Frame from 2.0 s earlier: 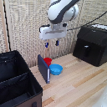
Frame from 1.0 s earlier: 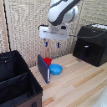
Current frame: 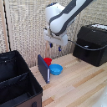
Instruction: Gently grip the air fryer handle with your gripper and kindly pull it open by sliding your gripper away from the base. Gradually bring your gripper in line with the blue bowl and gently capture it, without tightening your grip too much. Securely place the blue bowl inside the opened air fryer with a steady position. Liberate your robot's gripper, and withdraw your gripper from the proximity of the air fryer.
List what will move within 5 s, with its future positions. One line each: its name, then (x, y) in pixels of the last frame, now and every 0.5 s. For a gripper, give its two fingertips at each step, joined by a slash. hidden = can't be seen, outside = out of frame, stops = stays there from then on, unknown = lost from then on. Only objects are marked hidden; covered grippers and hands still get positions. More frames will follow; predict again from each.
gripper: (60, 50)/(52, 47) (62, 51)/(56, 48) (68, 50)/(62, 47) (76, 48)/(69, 45) (83, 48)/(76, 45) (87, 51)/(80, 47) (87, 52)/(81, 48) (88, 52)/(82, 49) (88, 53)/(85, 51) (88, 53)/(84, 52) (87, 53)/(84, 52)

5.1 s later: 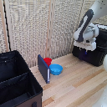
black air fryer basket: (91, 52) (91, 52) (89, 53) (86, 54) (85, 55) (84, 55) (83, 56) (82, 57) (81, 57) stops
gripper: (87, 53)/(84, 52) (86, 53)/(82, 53) (83, 54)/(80, 53) (79, 55)/(76, 54) (77, 57)/(74, 56) (75, 57)/(72, 56) (76, 58)/(73, 57) (74, 60)/(71, 58) (73, 60)/(69, 57) (74, 52)/(67, 49) (72, 48)/(63, 46)

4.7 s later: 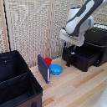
blue bowl: (56, 69) (56, 69) (56, 69) (56, 69) (56, 69) (56, 70) (57, 67) (57, 58) (57, 49) (60, 44) (66, 40)
gripper: (73, 49)/(66, 46) (72, 49)/(63, 47) (71, 55)/(62, 55) (70, 63)/(60, 63) (69, 70)/(60, 70) (67, 71)/(62, 71) (64, 69)/(64, 69) (65, 57)/(65, 57) (65, 49)/(65, 49) (65, 43)/(65, 43) (72, 39)/(72, 39)

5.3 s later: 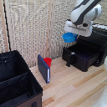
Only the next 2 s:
blue bowl: (69, 37) (75, 40) (79, 44) (81, 51) (79, 54)
gripper: (76, 40)/(76, 40) (81, 44)/(81, 44) (85, 47)/(85, 47) (87, 54)/(87, 54) (85, 57)/(84, 57)

